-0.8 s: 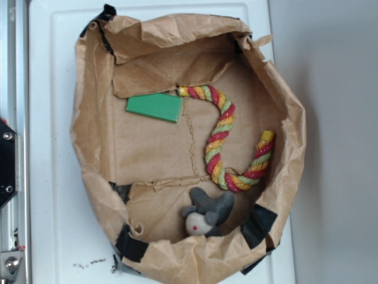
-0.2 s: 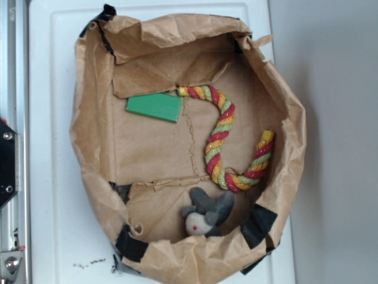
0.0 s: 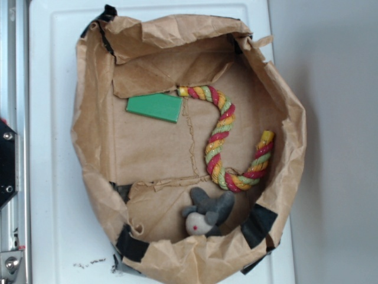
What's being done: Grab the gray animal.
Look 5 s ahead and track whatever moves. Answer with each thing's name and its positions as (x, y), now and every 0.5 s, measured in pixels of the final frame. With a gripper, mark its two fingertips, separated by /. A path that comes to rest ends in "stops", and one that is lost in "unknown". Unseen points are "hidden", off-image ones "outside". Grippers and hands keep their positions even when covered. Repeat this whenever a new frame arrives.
black robot gripper: outside outside (99, 216)/(137, 111) (129, 228)/(173, 120) (160, 210)/(204, 113) (191, 192)/(234, 111) (190, 189)/(234, 127) (191, 185)/(235, 130) (176, 193)/(226, 150) (163, 208)/(220, 180) (168, 219)/(225, 195)

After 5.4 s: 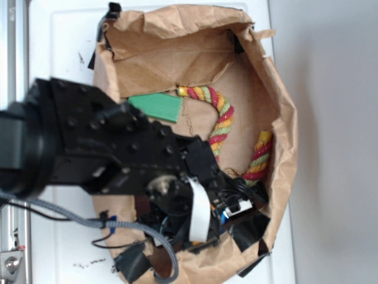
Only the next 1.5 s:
gray plush animal: hidden hidden (223, 225) (226, 197)
black robot gripper: (171, 228)/(229, 207) (193, 224)/(238, 205) (202, 216)/(242, 193) (206, 183)/(243, 159)

